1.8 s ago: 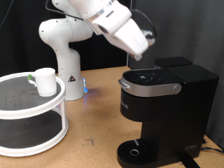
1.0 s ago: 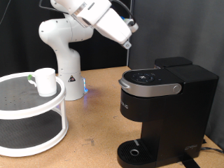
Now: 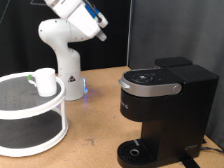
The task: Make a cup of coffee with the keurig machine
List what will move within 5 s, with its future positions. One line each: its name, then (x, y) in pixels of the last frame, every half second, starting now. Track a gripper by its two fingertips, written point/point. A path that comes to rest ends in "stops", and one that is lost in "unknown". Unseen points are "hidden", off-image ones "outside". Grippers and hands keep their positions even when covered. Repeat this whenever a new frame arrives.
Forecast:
white robot gripper: (104, 39)/(104, 38) (90, 33)/(90, 32) (75, 27)/(76, 26) (62, 20)/(63, 19) (50, 20)/(51, 19) (38, 19)/(39, 18) (30, 23)/(32, 22) (29, 37)/(32, 35) (30, 52)/(33, 50) (28, 65)/(34, 60) (24, 72)/(34, 65)

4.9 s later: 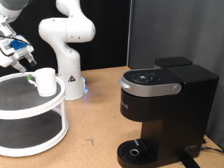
white mug with green-marked handle: (45, 82) (45, 82) (45, 82) (45, 82) (44, 81) (41, 76) (42, 68) (48, 73) (61, 82) (76, 89) (81, 97)
white robot gripper: (24, 71)/(34, 64) (26, 76)/(36, 67) (28, 80)/(37, 70) (30, 82)/(37, 74) (32, 81)/(35, 78) (29, 76)/(32, 73) (29, 68)/(32, 66) (35, 71)/(38, 69) (46, 80)/(49, 77) (62, 88)/(65, 85) (66, 95)/(70, 92)

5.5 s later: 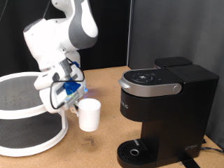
white mug with green-marked handle: (88, 114) (96, 119) (104, 124) (111, 129) (118, 131) (122, 133) (125, 135) (127, 136) (129, 140) (131, 144) (131, 144)
white robot gripper: (74, 111)/(77, 108) (82, 116)/(85, 113) (90, 121)/(93, 118) (97, 126)/(101, 123) (103, 128)/(107, 125) (108, 130)/(111, 127) (111, 132)/(114, 128) (113, 134)/(116, 130) (113, 135)/(117, 128) (112, 137)/(118, 125) (105, 138)/(115, 121)

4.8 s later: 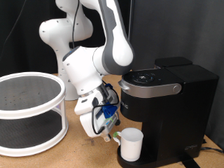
white robot gripper: (108, 140)/(118, 124) (100, 135)/(110, 118) (100, 131)/(109, 114) (98, 117)/(106, 100) (99, 106)/(104, 89) (106, 86)/(108, 72) (108, 64)/(111, 55) (109, 52)/(112, 44) (122, 43)/(121, 34) (131, 45)/(126, 36) (141, 40)/(128, 32)

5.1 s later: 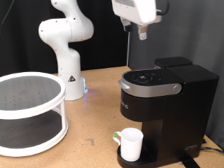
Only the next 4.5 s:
white robot gripper: (142, 39)/(128, 31) (147, 42)/(131, 35) (150, 48)/(133, 42) (153, 56)/(136, 50) (152, 63)/(139, 57) (148, 67)/(142, 64) (143, 74)/(140, 72) (141, 77)/(139, 76) (140, 78)/(138, 77) (140, 79)/(138, 77)

